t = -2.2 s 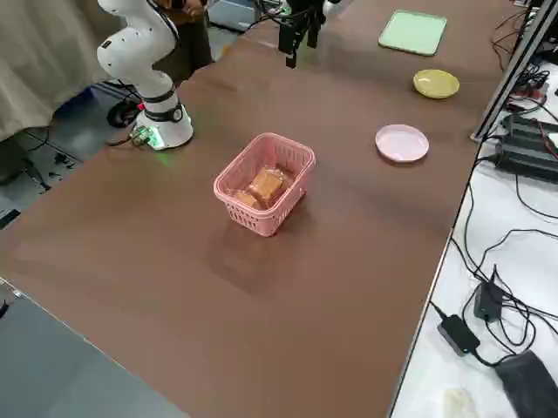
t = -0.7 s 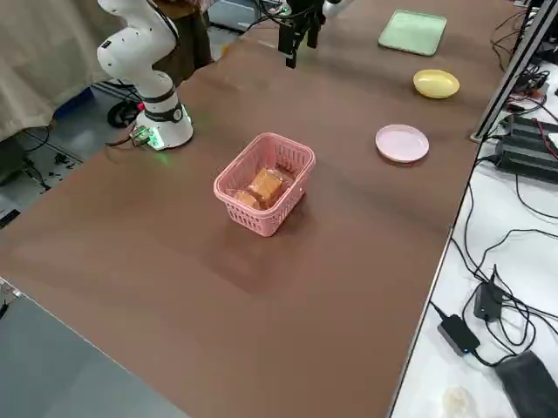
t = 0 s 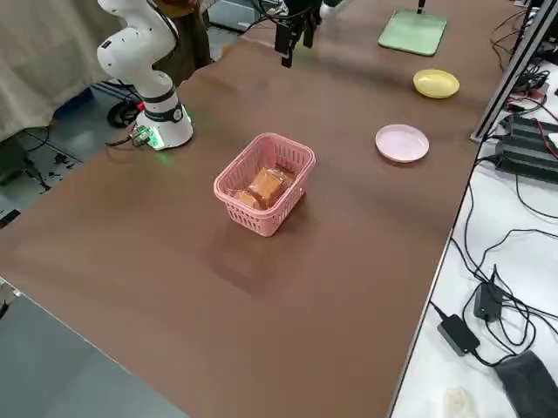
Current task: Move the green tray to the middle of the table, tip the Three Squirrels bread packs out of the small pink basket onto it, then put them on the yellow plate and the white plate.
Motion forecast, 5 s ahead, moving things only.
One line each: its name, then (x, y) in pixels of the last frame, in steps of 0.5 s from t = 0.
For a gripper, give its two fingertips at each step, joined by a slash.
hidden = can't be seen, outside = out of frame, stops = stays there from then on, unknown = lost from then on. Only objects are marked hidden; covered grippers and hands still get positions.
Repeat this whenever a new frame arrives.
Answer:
green tray: (412, 32) (412, 32) (412, 33) (407, 37) (382, 50) (357, 63) (353, 70) (348, 77) (345, 83) (344, 88) (344, 88)
robot's left gripper: (420, 12)/(421, 4) (419, 15)/(420, 9) (419, 14)/(419, 14) (412, 15)/(413, 15) (390, 11)/(390, 11) (377, 35)/(377, 34) (368, 53)/(369, 52) (362, 52)/(363, 52) (364, 51)/(365, 49) (391, 36)/(396, 30) outside
robot's right gripper: (287, 66)/(307, 48) (287, 66)/(307, 48) (287, 66)/(307, 48) (287, 66)/(307, 48) (287, 66)/(306, 48) (287, 66)/(306, 48) (289, 70)/(309, 51) (299, 116)/(314, 98) (287, 136)/(301, 118) (286, 152)/(299, 135) (286, 156)/(294, 145)

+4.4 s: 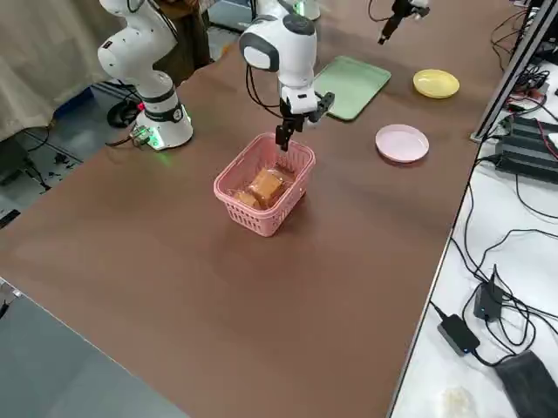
pink basket: (265, 184) (265, 184) (265, 184) (272, 178) (280, 172) (293, 153) (316, 112) (338, 72) (356, 45) (366, 39) (365, 40)
wrapped bread pack: (247, 203) (247, 203) (247, 203) (254, 200) (262, 196) (276, 179) (299, 140) (323, 101) (343, 74) (355, 72) (348, 90)
wrapped bread pack: (266, 185) (266, 185) (266, 185) (274, 180) (281, 175) (295, 157) (316, 119) (338, 81) (355, 56) (363, 53) (361, 56)
wrapped bread pack: (282, 178) (282, 178) (282, 178) (290, 171) (297, 164) (310, 143) (331, 102) (352, 60) (367, 35) (373, 36) (371, 41)
wrapped bread pack: (275, 194) (275, 194) (275, 194) (282, 190) (290, 185) (303, 166) (325, 126) (346, 87) (364, 60) (373, 53) (372, 54)
robot's left gripper: (381, 43)/(386, 38) outside outside outside outside outside outside outside outside outside outside
robot's right gripper: (285, 149)/(299, 132) (286, 155)/(295, 143) (288, 154)/(292, 150) (289, 153)/(290, 152) (295, 148)/(296, 147) (316, 116)/(317, 114) (342, 63)/(343, 61) (360, 23)/(361, 21) (369, 6)/(370, 3) outside outside

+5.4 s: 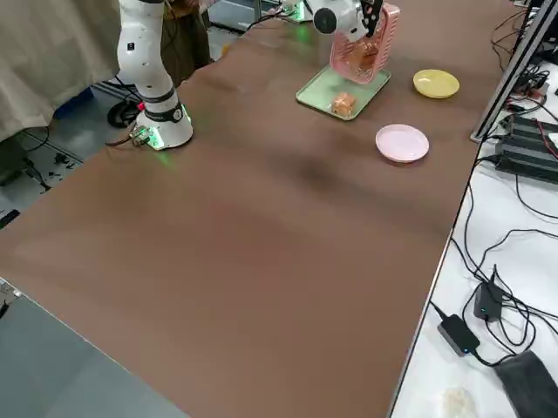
pink basket: (364, 41) (369, 42) (370, 41) (370, 38) (369, 37) (365, 39) (360, 39) (356, 39) (354, 36) (360, 31) (366, 26)
wrapped bread pack: (360, 59) (364, 62) (365, 68) (364, 75) (363, 80) (360, 82) (358, 84) (356, 85) stops
wrapped bread pack: (370, 45) (372, 50) (372, 54) (369, 58) (367, 62) (364, 65) (361, 66) (357, 66) (352, 66) hidden hidden
wrapped bread pack: (371, 55) (376, 55) (377, 53) (375, 50) (373, 48) (371, 49) (366, 51) (362, 52) (359, 51) (359, 57) (359, 63)
robot's right gripper: (370, 3)/(370, 1) (373, 9)/(374, 7) outside (369, 2)/(370, 0) (364, 5)/(364, 3) (363, 9)/(363, 7) (357, 8)/(356, 7) (350, 23)/(350, 22) (348, 14)/(348, 12) (343, 3)/(342, 1) (348, 6)/(347, 5)

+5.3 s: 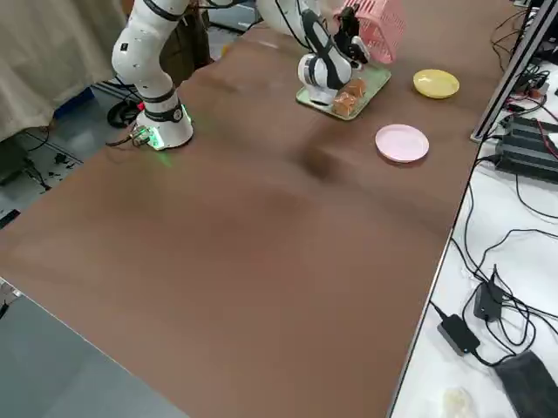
pink basket: (370, 24) (374, 22) (379, 21) (381, 20) (381, 19) (383, 19) (378, 28) (351, 74) (324, 111) (299, 133) (273, 155)
robot's left gripper: outside outside outside outside outside outside (415, 19)/(427, 12) (388, 58)/(400, 49) (382, 55)/(394, 47) (374, 60)/(385, 53) (360, 65)/(373, 58)
robot's right gripper: (357, 5)/(356, 3) (367, 5)/(366, 3) outside outside outside outside outside (360, 22)/(361, 19) (328, 83)/(328, 81) (302, 107)/(303, 105) (294, 122)/(295, 121)

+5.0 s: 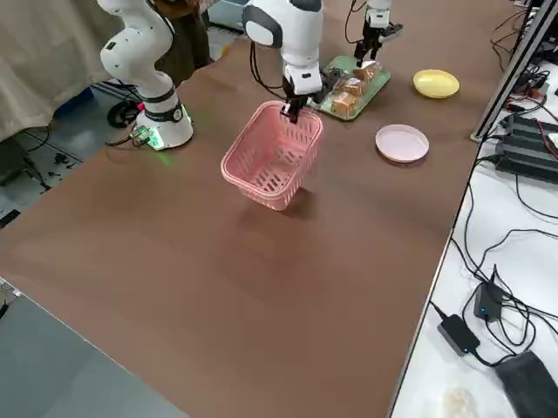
pink basket: (273, 155) (270, 162) (267, 168) stops
wrapped bread pack: (366, 71) (366, 71) (365, 71) (364, 71) (362, 70) (360, 69) (354, 65) stops
robot's left gripper: (360, 65)/(373, 58) (365, 64)/(378, 57) (363, 70)/(377, 63) (361, 75)/(374, 68) (359, 76)/(371, 70) (356, 73)/(367, 65) (348, 69)/(359, 60) (347, 66)/(358, 58) (372, 48)/(382, 39) (386, 56)/(394, 48) (366, 86)/(374, 78)
robot's right gripper: (294, 122)/(295, 121) (289, 137)/(290, 136) (288, 139)/(289, 138) (290, 142)/(299, 130) (306, 106)/(320, 86) (295, 55)/(315, 35) (293, 56)/(312, 36) stops

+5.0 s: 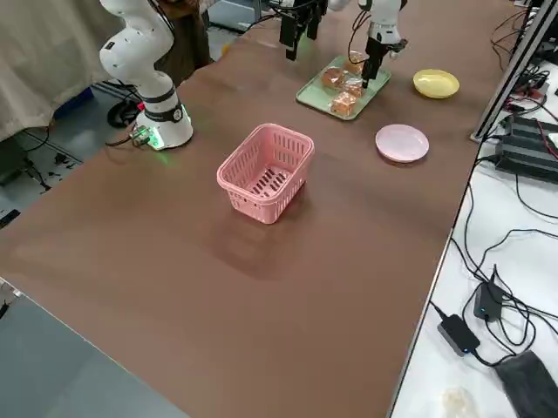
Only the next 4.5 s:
wrapped bread pack: (352, 88) (351, 87) (350, 87) (350, 84) (353, 78) (358, 76) (363, 74) (368, 72) stops
robot's left gripper: (366, 86)/(374, 78) (364, 90)/(372, 81) (356, 92)/(365, 83) (352, 93)/(361, 83) (355, 87)/(365, 77) (368, 84)/(378, 73) (375, 81)/(385, 70) (388, 68)/(400, 57) (380, 67)/(393, 57) (341, 61)/(356, 54)

